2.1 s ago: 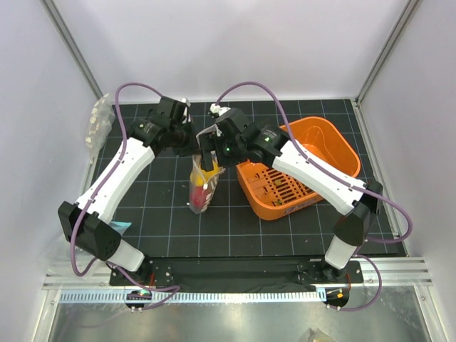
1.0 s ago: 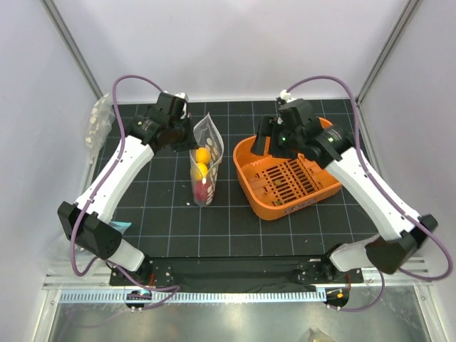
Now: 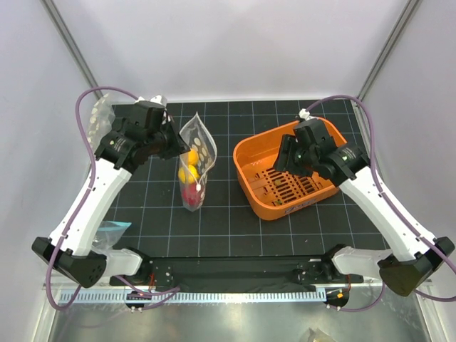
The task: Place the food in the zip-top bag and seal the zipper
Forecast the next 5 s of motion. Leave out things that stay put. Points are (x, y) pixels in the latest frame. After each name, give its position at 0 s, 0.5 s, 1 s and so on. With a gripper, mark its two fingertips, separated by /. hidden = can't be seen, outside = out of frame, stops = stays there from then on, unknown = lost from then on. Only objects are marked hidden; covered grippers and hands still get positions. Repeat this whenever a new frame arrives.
polka-dot zip-top bag: (196, 160) (204, 160) (210, 155) (212, 157) (210, 160) (206, 162) (209, 164) (209, 170) (210, 173) (210, 171) (210, 169)
orange fruit: (190, 157) (200, 157) (206, 152) (211, 155) (210, 157) (205, 162) (207, 162) (205, 170) (206, 170) (207, 167) (208, 166)
yellow lemon: (188, 174) (198, 174) (202, 167) (207, 168) (205, 171) (202, 175) (202, 175) (202, 183) (203, 185) (203, 181) (203, 180)
red fruit: (192, 194) (204, 193) (203, 186) (207, 187) (205, 189) (204, 194) (201, 195) (202, 203) (205, 204) (203, 201) (203, 199)
small brown food piece: (279, 182) (279, 182) (278, 182) (278, 182) (278, 180) (282, 162) hidden hidden hidden hidden hidden
robot's left gripper: (189, 148)/(189, 148) (195, 149)/(195, 149) (206, 144)/(206, 144) (206, 141)/(206, 141) (205, 145)/(205, 145) (200, 149)/(200, 149) (203, 149)/(203, 149) (201, 157)/(201, 157) stops
robot's right gripper: (275, 166)/(290, 169) (272, 167)/(288, 172) (273, 178)/(286, 180) (272, 180)/(282, 182) (274, 180)/(283, 181) (275, 165)/(281, 166) (249, 131)/(255, 132) (214, 138)/(219, 137) (202, 158)/(221, 152) (212, 154)/(230, 149) (222, 154)/(234, 153)

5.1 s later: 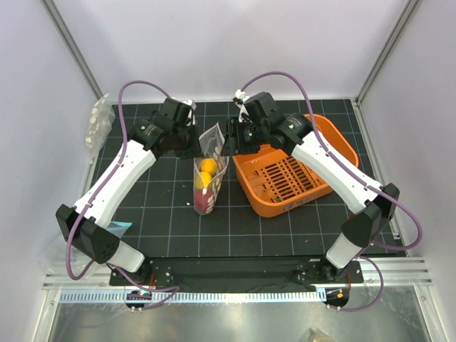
polka-dot zip-top bag: (210, 169) (211, 164) (218, 157) (224, 156) (223, 156) (222, 156) (218, 161) (208, 179) (212, 207) (215, 212) (213, 216)
orange fruit: (208, 166) (211, 160) (218, 154) (224, 156) (224, 157) (224, 158) (221, 163) (212, 184) (218, 211) stops
yellow lemon: (203, 180) (206, 174) (215, 168) (223, 169) (222, 169) (223, 169) (218, 174) (204, 193) (207, 217) stops
red fruit: (203, 199) (207, 193) (218, 187) (227, 187) (226, 187) (226, 186) (220, 191) (203, 210) (205, 238) stops
robot's left gripper: (203, 155)/(203, 155) (203, 154)/(203, 154) (195, 144)/(213, 142) (183, 167)/(205, 168) (202, 175)/(219, 183) (214, 172)/(221, 175) (209, 169)/(209, 169) (202, 184)/(202, 184) (203, 199)/(203, 199) (205, 206)/(205, 206) (205, 206)/(205, 206)
robot's right gripper: (222, 154)/(233, 153) (223, 161)/(224, 161) (224, 151)/(224, 151) (232, 140)/(232, 140) (228, 140)/(228, 140) (227, 139)/(228, 139) (226, 137)/(235, 140) (212, 132)/(222, 130) (208, 169)/(208, 151) (205, 189)/(199, 171) (202, 199)/(195, 184)

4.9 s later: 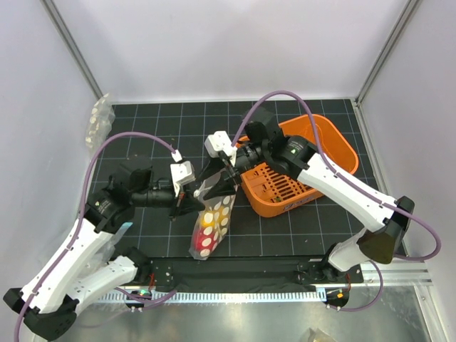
polka-dot zip-top bag: (213, 217) (214, 216) (212, 215) (210, 213) (210, 210) (205, 207) (195, 205) (185, 200) (178, 193) (181, 190) (198, 184)
orange fruit: (220, 213) (221, 212) (219, 212) (216, 211) (217, 209) (213, 207) (203, 204) (192, 202) (178, 197) (179, 195) (201, 191)
yellow lemon: (209, 219) (209, 218) (205, 216) (203, 214) (204, 212) (202, 211) (196, 212) (189, 213) (185, 207) (187, 204) (212, 201)
red fruit: (205, 241) (206, 239) (200, 236) (196, 233) (195, 230) (190, 226) (180, 222) (168, 219) (155, 209) (157, 205) (180, 194)
robot's left gripper: (206, 207)/(206, 207) (206, 206)/(206, 206) (203, 204)/(203, 204) (199, 200)/(199, 202) (197, 192)/(201, 205) (200, 188)/(200, 188) (192, 186)/(192, 186) (180, 179)/(180, 179) (164, 169)/(164, 169) (162, 169)/(162, 169) (173, 160)/(173, 160)
robot's right gripper: (203, 198)/(196, 182) (198, 196)/(194, 187) (196, 192)/(196, 192) (199, 188)/(198, 187) (198, 184)/(197, 183) (197, 182)/(197, 182) (201, 175)/(201, 174) (219, 170)/(219, 170) (232, 171)/(232, 170) (238, 171)/(238, 171) (229, 173)/(229, 172)

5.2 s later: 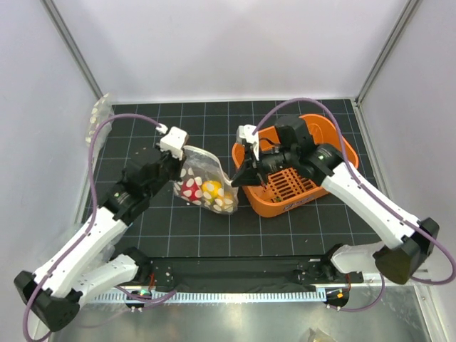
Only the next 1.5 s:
polka-dot zip-top bag: (205, 182) (224, 179) (230, 174) (230, 172)
orange fruit: (212, 190) (225, 189) (228, 185) (228, 185)
yellow lemon: (223, 200) (232, 203) (234, 199) (234, 199)
red fruit: (191, 189) (208, 180) (213, 173) (213, 173)
robot's left gripper: (186, 156)/(186, 156) (208, 139)/(220, 145) (171, 117)/(200, 120) (143, 148)/(171, 141)
robot's right gripper: (232, 182)/(232, 182) (244, 196)/(249, 181) (260, 119)/(286, 120) (273, 122)/(300, 130)

